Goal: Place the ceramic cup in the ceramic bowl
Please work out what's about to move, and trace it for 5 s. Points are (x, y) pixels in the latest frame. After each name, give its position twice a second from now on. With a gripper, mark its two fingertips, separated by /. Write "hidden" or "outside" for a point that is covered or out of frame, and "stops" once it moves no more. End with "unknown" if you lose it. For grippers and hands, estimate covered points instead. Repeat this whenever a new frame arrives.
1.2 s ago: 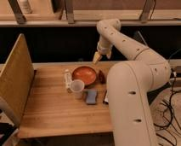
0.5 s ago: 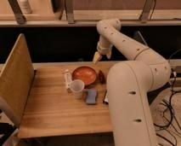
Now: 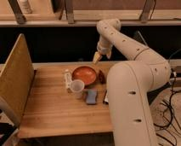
robot's right gripper: (95, 64)/(106, 59) (95, 64)/(106, 59) (94, 65)/(106, 59) (97, 72)/(110, 67) (95, 79)/(107, 72) (93, 81)/(105, 73) (86, 81)/(97, 73) (80, 86)/(91, 77) (74, 87)/(84, 78) (74, 89)/(83, 81) (76, 87)/(82, 82)

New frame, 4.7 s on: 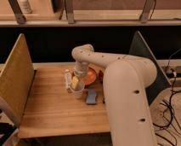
translucent white cup: (77, 89) (77, 86) (81, 86) (80, 80) (74, 73) (74, 72) (78, 72) (82, 71) (83, 73) stops
robot's right gripper: (74, 89)/(83, 80) (79, 84)/(82, 82) (84, 84)/(84, 83) (85, 76)/(86, 75) (76, 69)/(76, 68) (74, 65)/(74, 64) (80, 62)/(81, 61) (87, 65)/(88, 64) (85, 71)/(89, 69) (80, 73)/(90, 67) (79, 72)/(89, 66)

